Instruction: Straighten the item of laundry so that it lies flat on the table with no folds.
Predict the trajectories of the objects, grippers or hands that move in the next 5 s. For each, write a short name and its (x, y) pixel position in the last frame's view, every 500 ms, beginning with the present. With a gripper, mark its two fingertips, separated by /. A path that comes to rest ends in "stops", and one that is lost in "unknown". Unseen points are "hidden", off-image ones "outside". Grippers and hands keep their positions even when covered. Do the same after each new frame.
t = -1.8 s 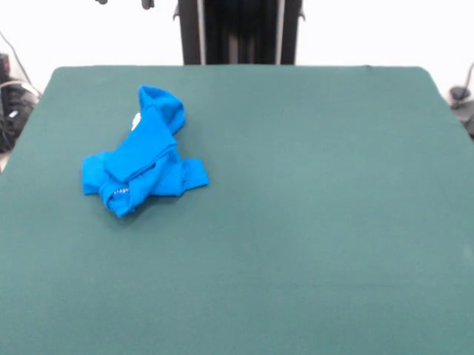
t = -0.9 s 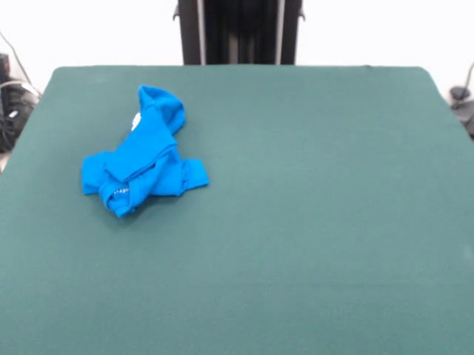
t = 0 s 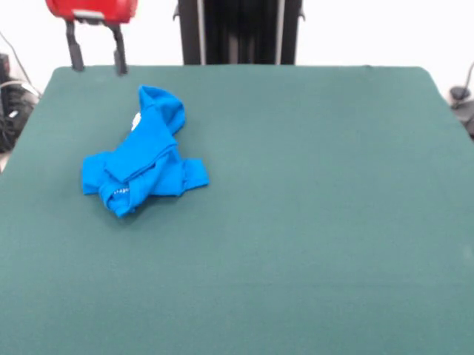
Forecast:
blue T-shirt: (144, 156) (144, 156) (144, 156) (139, 157) (124, 157) (96, 158) stops
gripper: (122, 78)/(91, 74) (170, 107)/(141, 105) (203, 143)/(175, 143) (203, 161)/(177, 161) (154, 148)/(128, 146) (72, 108)/(46, 102) (48, 87)/(22, 80) (67, 92)/(39, 86) (83, 96)/(54, 91) (97, 99)/(70, 94) (125, 117)/(99, 113)

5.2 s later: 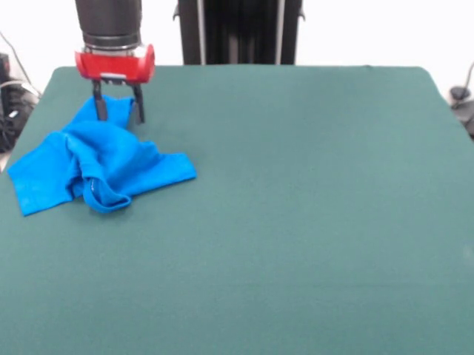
gripper: (137, 124)/(111, 121) (154, 141)/(130, 139) (156, 148)/(132, 146) (129, 117)/(104, 114) (80, 74)/(53, 68) (88, 75)/(59, 68) (83, 87)/(54, 81) (84, 102)/(54, 96) (101, 127)/(70, 122) (127, 153)/(100, 149) (139, 163)/(112, 160)

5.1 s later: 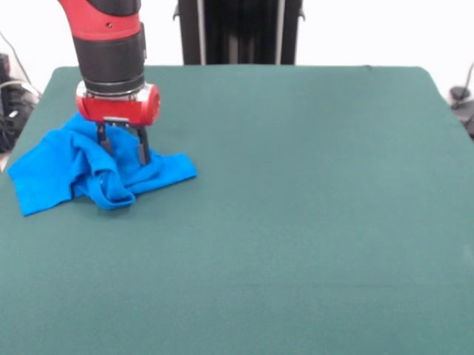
blue T-shirt: (97, 158) (96, 160) (96, 162) (84, 161) (72, 128) (70, 75) (136, 62) (237, 58) (320, 60) (336, 91) (319, 139)
gripper: (139, 164)/(113, 161) (140, 176)/(113, 172) (130, 180)/(129, 180) (113, 164)/(111, 164) (76, 90)/(74, 90) (84, 27)/(82, 26) (152, 5)/(150, 4) (260, 2)/(257, 1) (358, 0)/(355, 0) (379, 33)/(376, 32) (338, 108)/(336, 107)

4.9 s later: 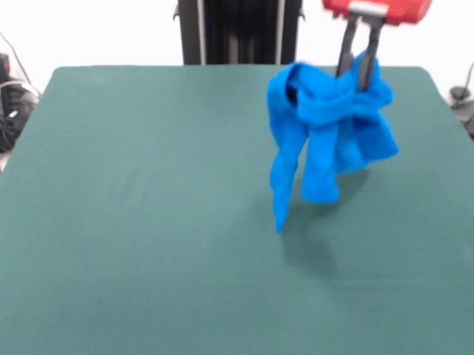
blue T-shirt: (327, 129) (287, 181) (244, 181) (145, 150) (127, 149) stops
gripper: (349, 92)/(347, 91) (299, 150)/(297, 149) (223, 146)/(221, 145) (121, 109)/(120, 109) (109, 107)/(92, 99) (128, 110)/(106, 102) (136, 102)/(113, 94) (151, 93)/(126, 85) (147, 100)/(122, 92) (152, 122)/(127, 114) (183, 133)/(156, 125)

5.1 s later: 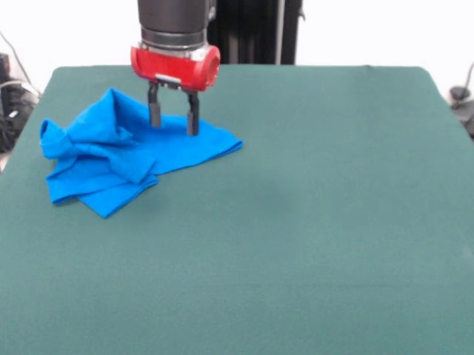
gripper: (185, 137)/(159, 129) (161, 142)/(138, 133) (128, 140)/(107, 131) (110, 149)/(89, 139) (98, 147)/(77, 137) (87, 144)/(67, 134) (81, 140)/(75, 138) (84, 140)/(84, 140) (106, 149)/(84, 139) (109, 150)/(87, 140) (119, 158)/(97, 149)

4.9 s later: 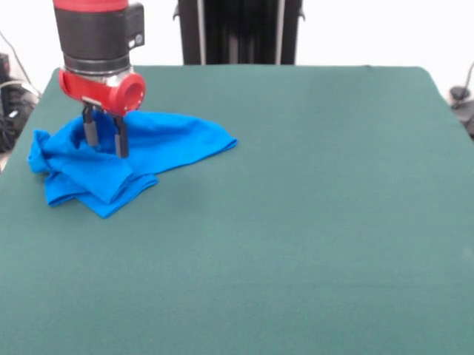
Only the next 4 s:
blue T-shirt: (121, 152) (120, 153) (115, 151) (108, 149) (108, 149) (109, 149) stops
gripper: (116, 156)/(94, 146) (123, 164)/(103, 154) (90, 153)/(72, 142) (43, 127)/(29, 116) (36, 117)/(36, 117) (43, 117)/(43, 117) (34, 68)/(34, 68) outside outside

